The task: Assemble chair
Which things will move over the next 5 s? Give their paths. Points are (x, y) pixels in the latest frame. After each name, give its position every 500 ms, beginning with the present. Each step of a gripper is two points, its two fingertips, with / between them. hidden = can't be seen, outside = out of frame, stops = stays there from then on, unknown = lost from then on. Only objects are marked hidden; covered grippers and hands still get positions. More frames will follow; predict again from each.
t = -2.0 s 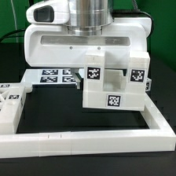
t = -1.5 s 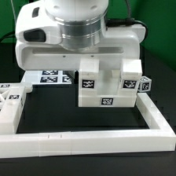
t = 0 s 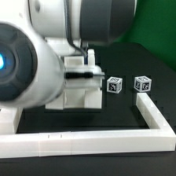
white chair seat with legs: (75, 85) (78, 84) (79, 93) stops
gripper: (51, 83)/(52, 83) (54, 83)/(55, 83) (42, 87)/(63, 86) (30, 86)/(61, 83) (22, 86)/(55, 83) (6, 92)/(41, 87) outside/(28, 88) outside/(24, 100) outside/(22, 104) outside/(22, 107) outside/(26, 118)

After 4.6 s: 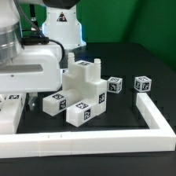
white chair back: (8, 107) (9, 107) (10, 107) (11, 108) (11, 93) (11, 80) (13, 73) (15, 65) (19, 53) (26, 52) (56, 37)
gripper: outside/(24, 109) outside/(26, 119) outside/(28, 119) (6, 121)/(21, 120) (6, 109)/(22, 108) (5, 91)/(22, 90) (6, 91)/(22, 91) (11, 73)/(26, 74) (16, 63)/(32, 63) (19, 59)/(32, 61) (50, 46)/(63, 48)

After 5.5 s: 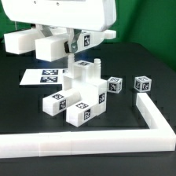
white chair back: (60, 41) (76, 41) (77, 45) (79, 47) (82, 48) (85, 50) (88, 50) (89, 50) (88, 50) (86, 50) (84, 51)
gripper: (55, 49)/(68, 51) (70, 49)/(83, 51) (71, 51)/(83, 54) (72, 56)/(84, 59) (78, 56)/(91, 59) (80, 58)/(93, 61) (86, 58)/(99, 61) (85, 58)/(98, 61) (84, 58)/(97, 61) (81, 58)/(94, 61) (80, 60)/(92, 63)

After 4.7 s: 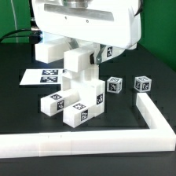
white chair back: (84, 51) (83, 52) (84, 53) (86, 48) (88, 46) (87, 48) (93, 44) (96, 41) (88, 39) (85, 40) (82, 44)
gripper: (80, 59)/(93, 62) (79, 61)/(92, 64) (81, 65)/(93, 68) (86, 56)/(99, 59) (83, 56)/(96, 59) (82, 59)/(95, 62) (91, 53)/(105, 55) (97, 51)/(111, 52) (85, 47)/(98, 47) (74, 51)/(84, 53) (75, 53)/(86, 55)

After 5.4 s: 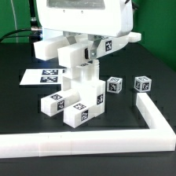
white chair seat with legs: (77, 94) (77, 94) (77, 94) (76, 93) (76, 92) (75, 92) (75, 93) (74, 93) stops
white chair back: (84, 46) (89, 49) (88, 49) (86, 51) (85, 57) (84, 65) (84, 67) (83, 70) stops
gripper: (77, 55)/(88, 58) (83, 59)/(94, 61) (81, 59)/(93, 61) (79, 61)/(90, 64) (78, 67)/(90, 69) (78, 75)/(90, 77) (77, 79)/(88, 82) (73, 80)/(91, 85) (68, 79)/(94, 86) (64, 69)/(92, 74) (73, 47)/(102, 48)

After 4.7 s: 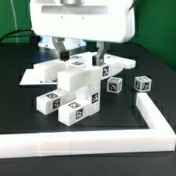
white chair seat with legs: (72, 93) (72, 93) (72, 93) (72, 93) (72, 93) (72, 93) (72, 93) (72, 94) (68, 99) (61, 104) (58, 106)
white chair back: (82, 69) (82, 69) (82, 69) (82, 69) (82, 69) (82, 69) (82, 69) (80, 70) (72, 74) (65, 78) (62, 79)
gripper: (67, 59)/(95, 63) (73, 48)/(101, 50) (86, 44)/(114, 45) (108, 44)/(135, 45) (119, 45)/(146, 46) (126, 54)/(151, 56) (121, 64)/(145, 68) (110, 65)/(134, 69) (99, 66)/(125, 69) (92, 68)/(118, 71) (88, 68)/(115, 72)

